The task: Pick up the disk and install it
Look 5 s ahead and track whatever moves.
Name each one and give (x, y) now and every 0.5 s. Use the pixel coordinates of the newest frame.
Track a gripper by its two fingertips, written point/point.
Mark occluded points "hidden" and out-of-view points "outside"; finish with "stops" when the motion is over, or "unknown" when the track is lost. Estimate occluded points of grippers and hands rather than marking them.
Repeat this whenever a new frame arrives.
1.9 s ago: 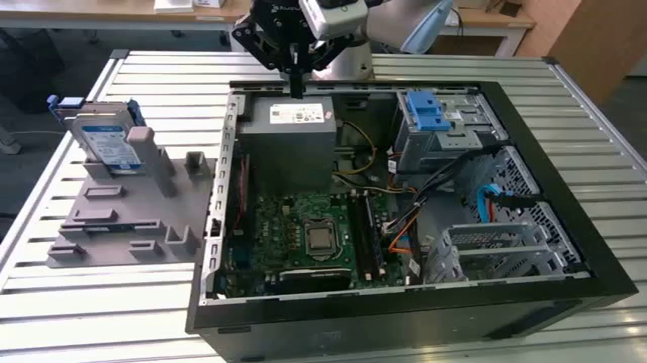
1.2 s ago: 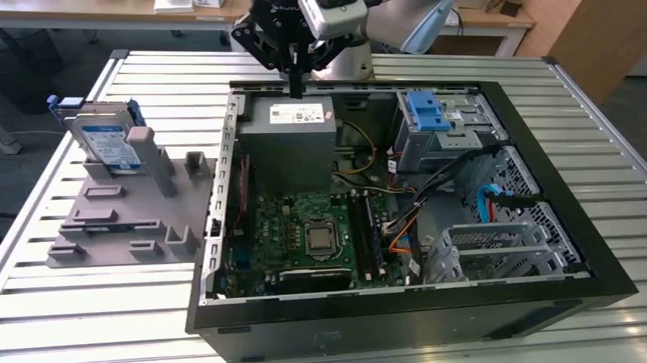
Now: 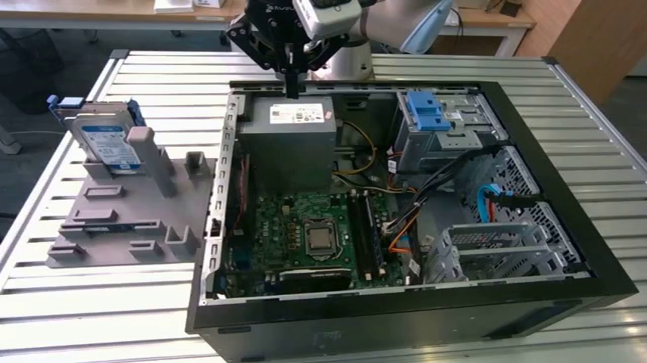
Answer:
gripper: (296, 96)/(295, 96) (295, 96)/(294, 96) (291, 95)/(291, 95) (280, 94)/(280, 94) (263, 92)/(263, 92) (247, 89)/(246, 89) (231, 86)/(231, 86) (218, 83)/(217, 83) (201, 85)/(200, 85) (184, 86)/(184, 86) (167, 87)/(167, 87)

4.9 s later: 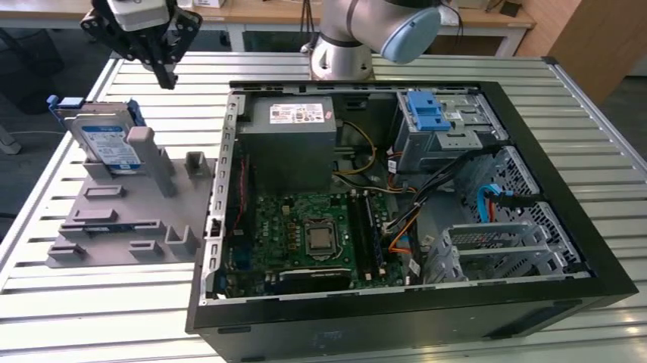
gripper: (171, 87)/(170, 87) (154, 87)/(153, 87) (137, 87)/(136, 87) (120, 87)/(119, 87) (103, 87)/(103, 87) (87, 87)/(86, 87) (78, 86)/(78, 86) (73, 86)/(73, 86) (61, 85)/(60, 85) stops

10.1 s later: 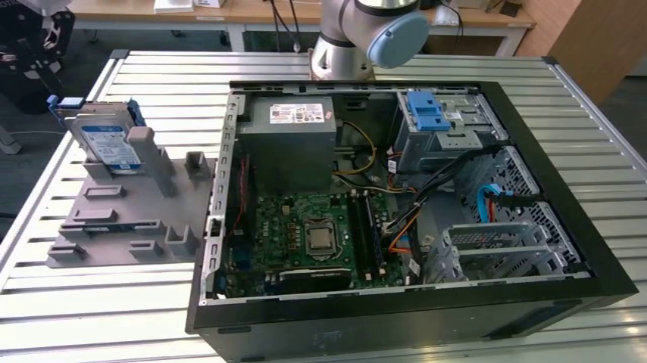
gripper: (58, 90)/(58, 91) (58, 91)/(58, 91) (58, 91)/(58, 91) (58, 91)/(57, 91) (57, 91)/(57, 91) (57, 92)/(57, 92) (57, 92)/(57, 93) (57, 93)/(57, 93) (59, 94)/(59, 95) (64, 94)/(60, 98) (70, 91)/(56, 105)

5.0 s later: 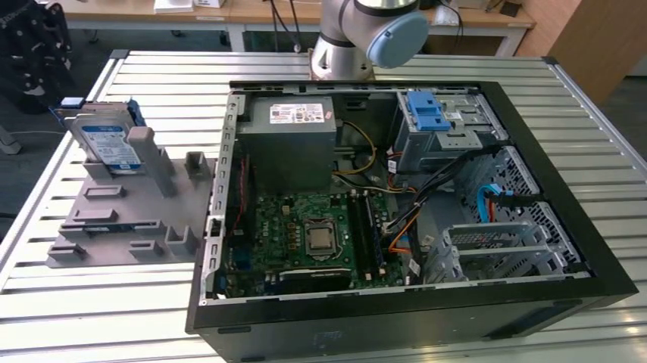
gripper: (70, 91)/(56, 105) (74, 93)/(60, 111) (77, 94)/(63, 112) (78, 96)/(65, 116) (78, 101)/(66, 121) (80, 105)/(69, 125) (80, 108)/(71, 125) (82, 112)/(73, 128) (84, 114)/(75, 131) stops

